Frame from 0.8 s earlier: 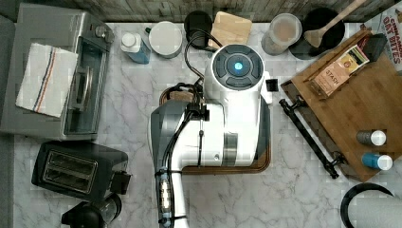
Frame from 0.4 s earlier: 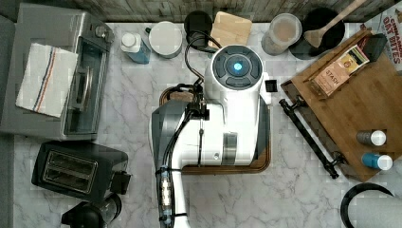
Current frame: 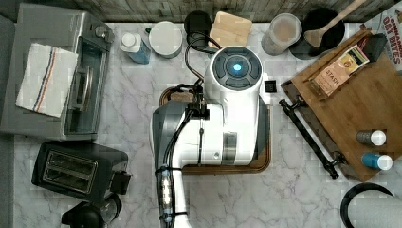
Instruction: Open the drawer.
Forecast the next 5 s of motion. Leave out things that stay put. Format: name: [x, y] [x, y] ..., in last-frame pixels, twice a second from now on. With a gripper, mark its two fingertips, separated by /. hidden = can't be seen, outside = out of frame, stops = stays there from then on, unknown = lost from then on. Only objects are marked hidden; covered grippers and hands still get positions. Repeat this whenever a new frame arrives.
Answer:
gripper: [233, 117]/[209, 96] [235, 123]/[206, 111] [247, 130]/[217, 132] [272, 136]/[245, 144] [298, 122]/[273, 138] [293, 124]/[273, 142] [305, 130]/[284, 147] [327, 125]/[303, 141] [330, 128]/[307, 145] [333, 128]/[307, 141] [333, 134]/[306, 145]

